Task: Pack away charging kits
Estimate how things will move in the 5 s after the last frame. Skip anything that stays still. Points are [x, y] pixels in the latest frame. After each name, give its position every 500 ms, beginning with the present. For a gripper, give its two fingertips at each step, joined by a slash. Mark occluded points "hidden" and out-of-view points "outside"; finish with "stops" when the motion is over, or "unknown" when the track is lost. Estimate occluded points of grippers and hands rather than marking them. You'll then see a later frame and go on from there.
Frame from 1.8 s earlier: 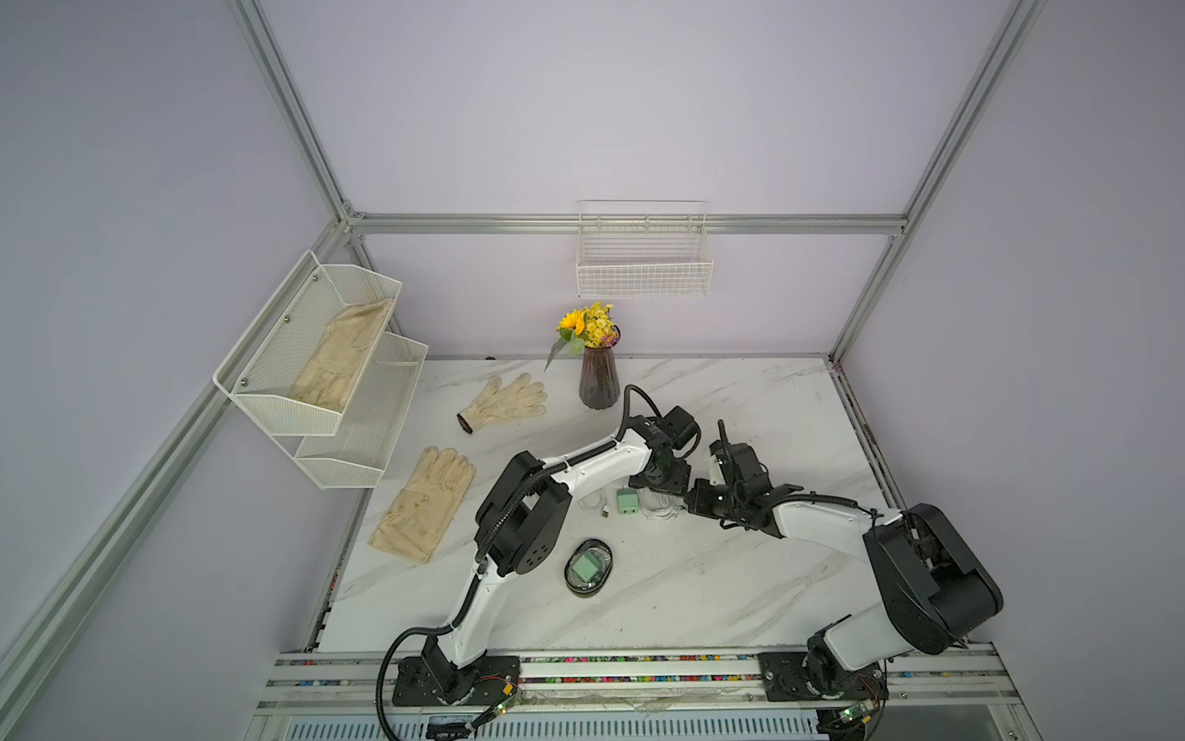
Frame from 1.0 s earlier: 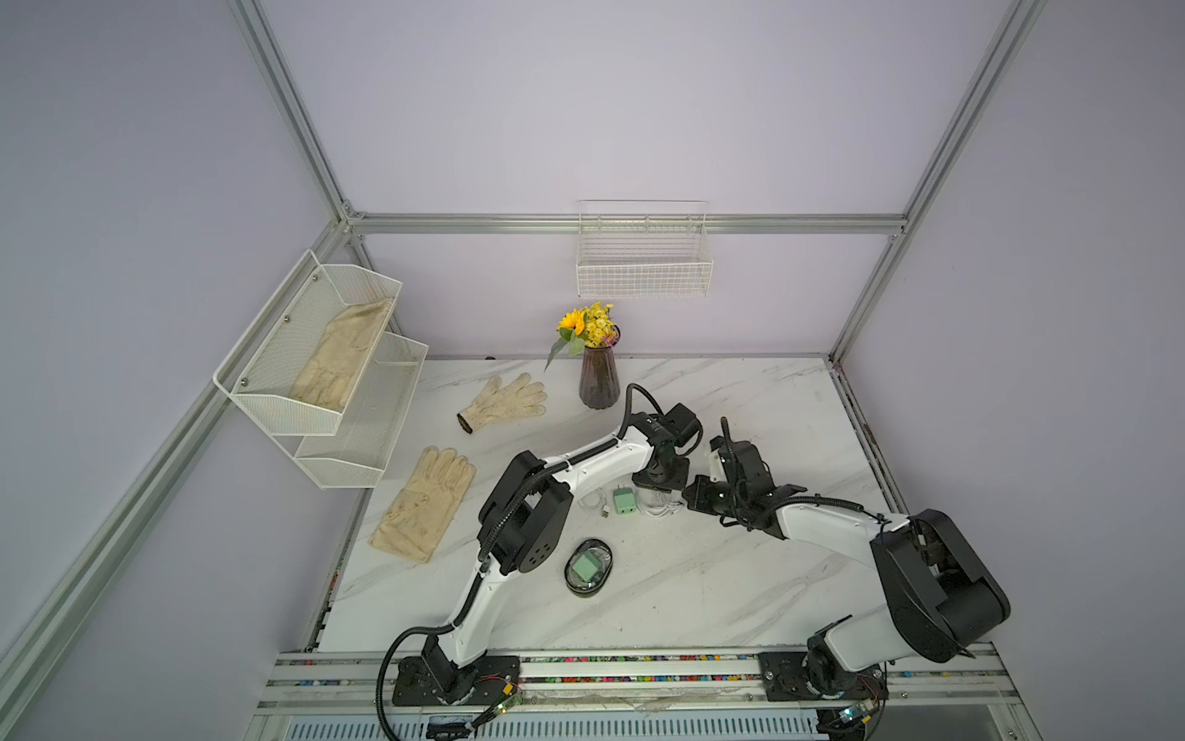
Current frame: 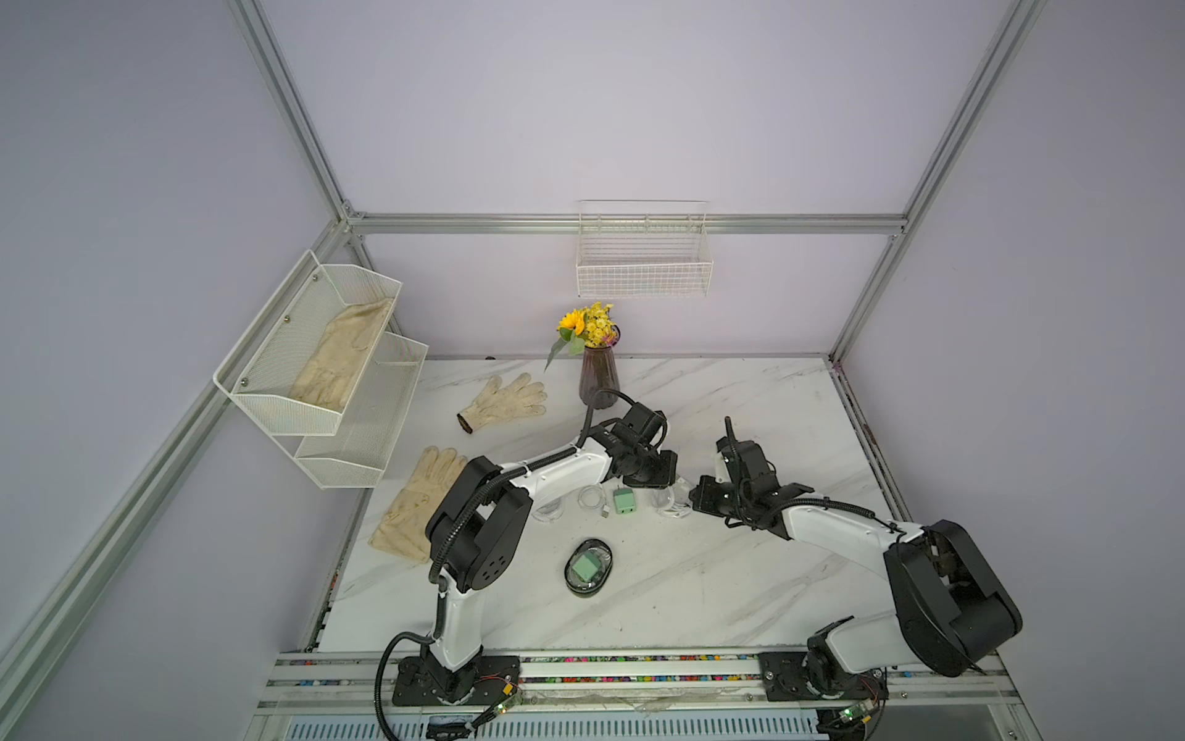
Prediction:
teal charger plug: hidden hidden [763, 508] [763, 508] [763, 508] hidden [763, 508] [763, 508] [759, 508] [750, 506] [705, 491]
robot's right gripper: [691, 495]/[692, 495] [692, 505]/[692, 505] [694, 492]/[694, 492] [691, 491]/[691, 491] [690, 487]/[690, 487] [696, 501]/[696, 501] [691, 486]/[703, 491] [725, 469]/[763, 482] [735, 492]/[771, 505] [740, 496]/[757, 502] [697, 483]/[713, 487]

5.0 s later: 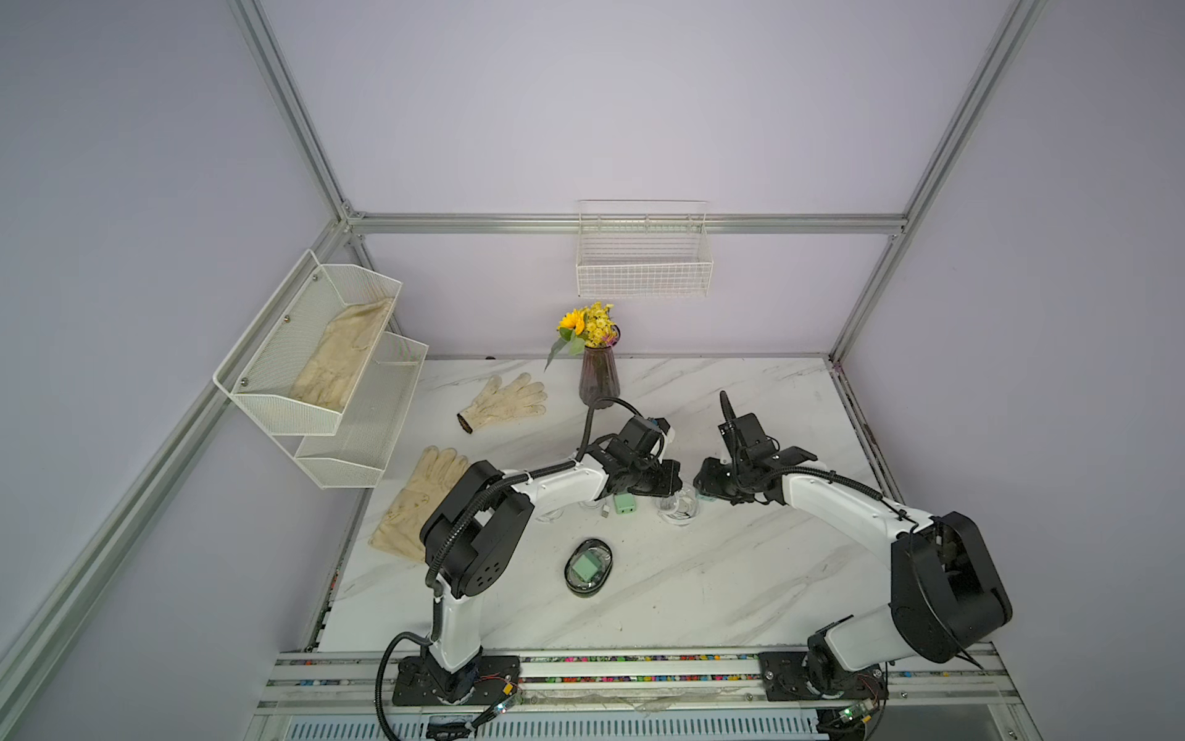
teal charger plug: [705, 491] [695, 501] [691, 505] [694, 504] [694, 504] [693, 507] [691, 508] [687, 506] stops
robot's left gripper: [681, 485]/[681, 486] [684, 483]/[684, 483] [684, 481]/[684, 481] [685, 481]/[686, 481] [682, 491]/[685, 491] [688, 496]/[693, 496] [687, 496]/[691, 497] [686, 498]/[693, 498] [670, 490]/[697, 491] [656, 474]/[682, 475] [656, 474]/[683, 475]

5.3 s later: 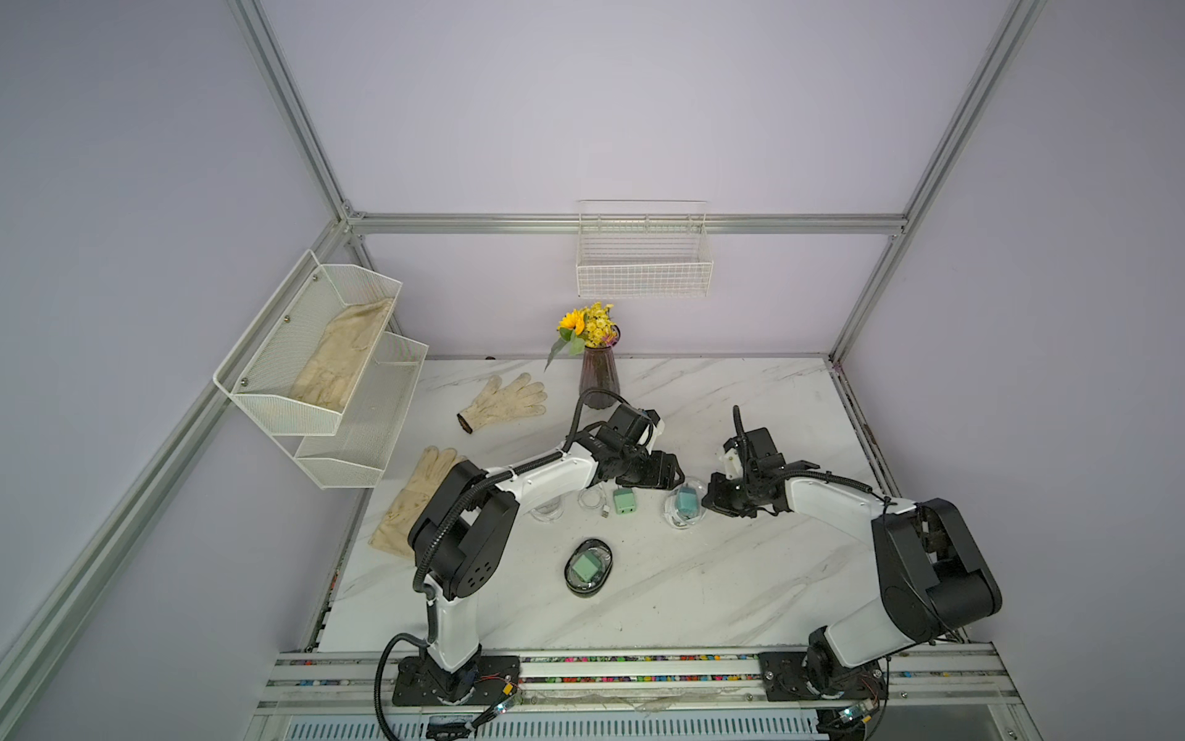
teal charger plug: [687, 502] [682, 506] [677, 508] [676, 503] [675, 484] [675, 463] [680, 480] [683, 499] [681, 509] stops
clear plastic pouch: [685, 502] [680, 504] [676, 506] [675, 502] [674, 483] [675, 461] [680, 476] [682, 494] [679, 503] stops
coiled white cable: [683, 508] [679, 510] [676, 511] [675, 507] [674, 487] [675, 464] [680, 480] [682, 499] [679, 508] stops
robot's left gripper: [655, 478]/[683, 479] [662, 500]/[688, 499] [665, 502]/[687, 497] [668, 500]/[682, 496] [667, 484]/[675, 480] [670, 450]/[678, 445] [669, 472]/[676, 468] [676, 495]/[685, 491] stops
robot's right gripper: [704, 503]/[704, 504] [698, 503]/[698, 503] [691, 504]/[691, 504] [688, 501]/[689, 501] [681, 479]/[697, 481] [696, 470]/[713, 470] [698, 466]/[718, 470] [693, 493]/[703, 495] [696, 507]/[696, 507] stops

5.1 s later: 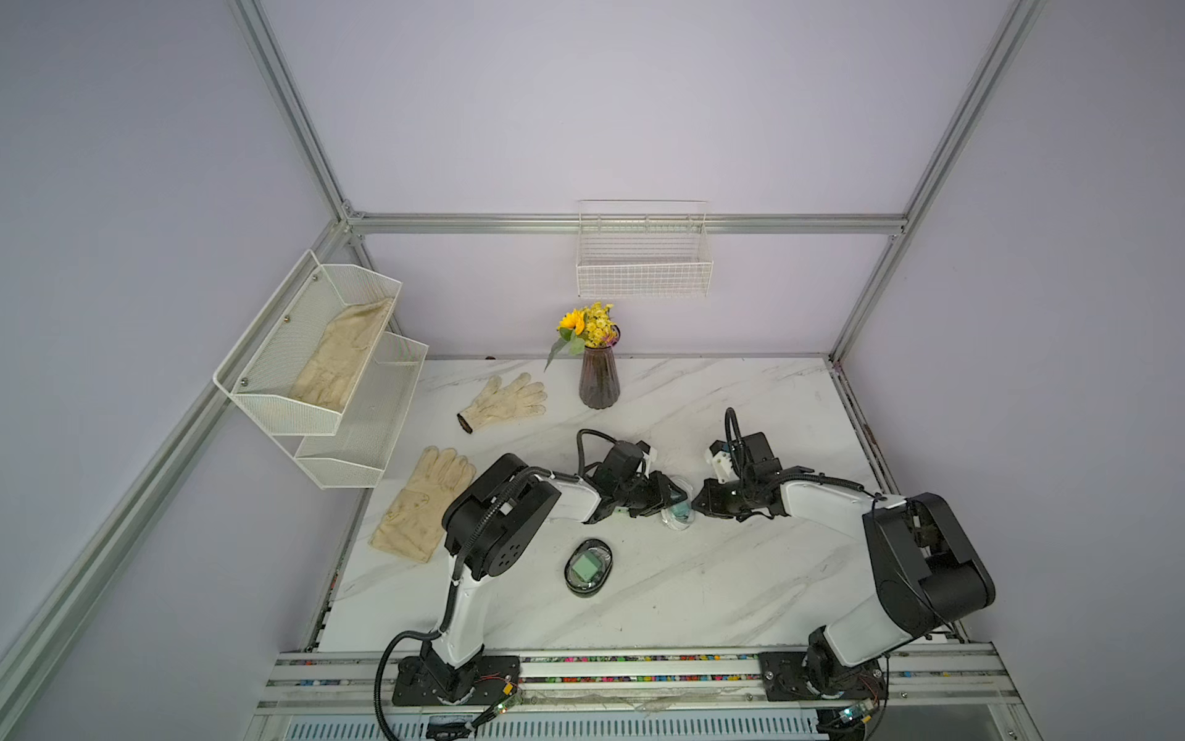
teal charger plug: [679, 509] [682, 492] [684, 475] [687, 458] hidden hidden hidden [683, 448] [673, 440] [662, 432] [652, 433]
clear plastic pouch: [678, 504] [679, 487] [680, 469] [681, 452] hidden hidden hidden [679, 443] [671, 435] [662, 426] [653, 428]
coiled white cable: [678, 509] hidden hidden hidden hidden hidden hidden hidden hidden [661, 428] [655, 431]
robot's left gripper: [675, 503]/[685, 499] [666, 480]/[677, 474] [673, 454]/[683, 445] [674, 451]/[684, 442] [675, 447]/[686, 439] [673, 441]/[684, 433] [672, 439]/[683, 432] [673, 434]/[685, 427] [669, 430]/[680, 424] [659, 424]/[668, 419] [651, 424]/[658, 420]
robot's right gripper: [691, 506]/[694, 506] [700, 463]/[712, 463] [688, 479]/[699, 478] [676, 478]/[686, 477] [675, 479]/[685, 478] [673, 464]/[683, 464] [678, 464]/[678, 464] [683, 466]/[683, 466] [687, 468]/[687, 468] [687, 456]/[687, 456] [683, 453]/[683, 453]

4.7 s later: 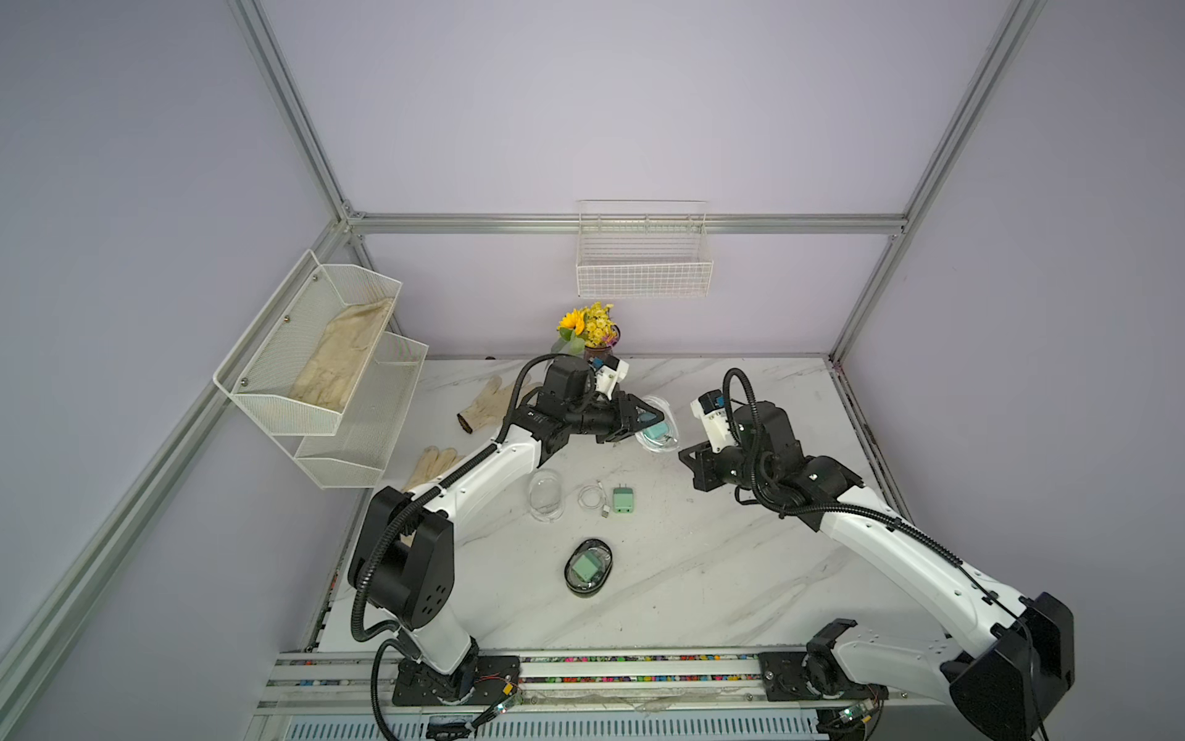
teal charger plug: [655, 430] [650, 435] [647, 452] [651, 475] [655, 518] [663, 529] [664, 528] [658, 525] [673, 472] [689, 449] [680, 446]
clear plastic pouch: [655, 424] [652, 430] [650, 445] [653, 466] [658, 509] [667, 525] [668, 522] [662, 515] [680, 460] [698, 442] [691, 443]
coiled white cable: [657, 428] [654, 433] [650, 449] [653, 470] [658, 514] [667, 529] [668, 526] [662, 518] [680, 462] [698, 444] [691, 445]
robot's left gripper: [652, 421]/[660, 416] [649, 429]/[655, 426] [648, 445]/[652, 444] [656, 469]/[660, 471] [661, 513]/[666, 515] [669, 516]/[674, 519] [672, 517]/[677, 520] [670, 504]/[678, 509] [681, 460]/[698, 466] [703, 436]/[711, 436] [707, 436]/[710, 434]
robot's right gripper: [683, 455]/[683, 455] [680, 449]/[680, 449] [679, 448]/[679, 448] [669, 444]/[669, 444] [681, 432]/[713, 416] [677, 493]/[692, 486] [679, 510]/[681, 506] [680, 501]/[680, 501] [699, 447]/[698, 447] [726, 444]/[726, 444] [725, 449]/[723, 452]

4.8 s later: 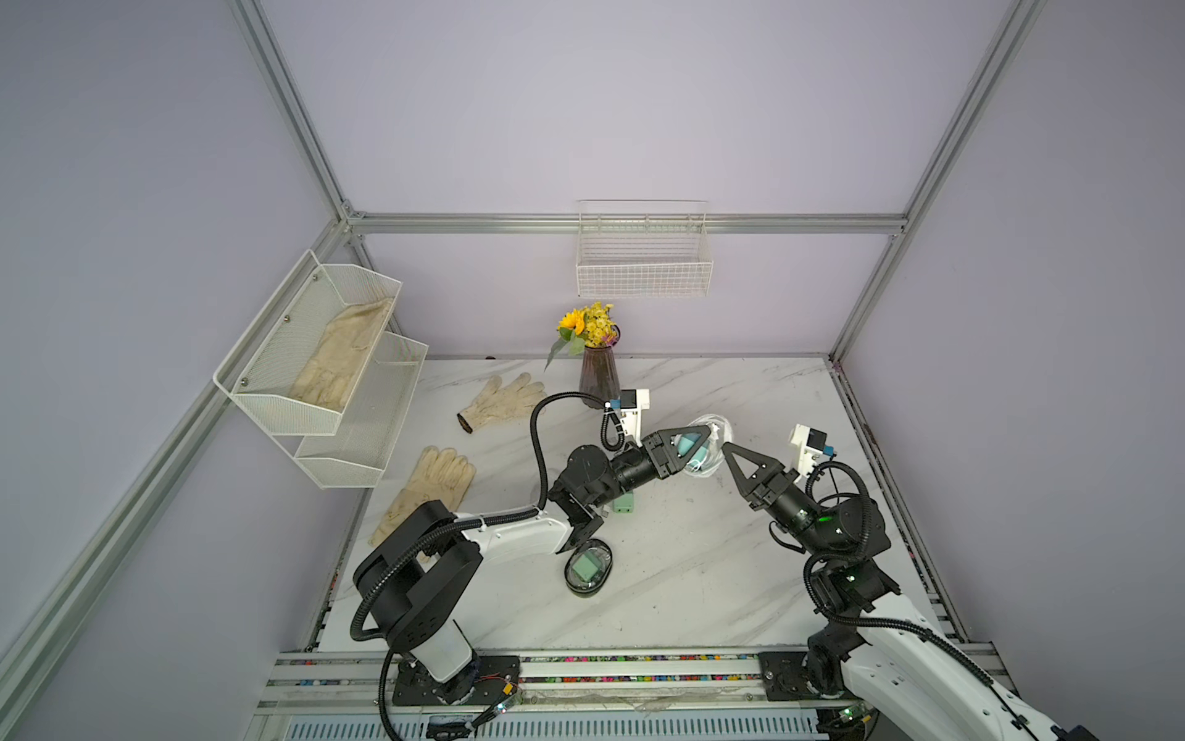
teal charger plug: [693, 450] [662, 439] [631, 428] [631, 428] [631, 428] [631, 428] [631, 428] [629, 428] stops
clear plastic pouch: [704, 446] [673, 437] [643, 428] [642, 428] stops
coiled white cable: [704, 448] [673, 439] [643, 430] [642, 430] stops
robot's left gripper: [706, 433]/[709, 432] [682, 429]/[685, 425] [648, 421]/[651, 414] stops
robot's right gripper: [723, 448]/[723, 448] [735, 420]/[740, 424] [717, 435]/[730, 432] [667, 459]/[677, 452] [658, 450]/[667, 444] [663, 441]/[663, 441] [680, 428]/[680, 428] [666, 452]/[677, 443] [658, 449]/[670, 439] [658, 446]/[664, 441] [659, 442]/[659, 442]

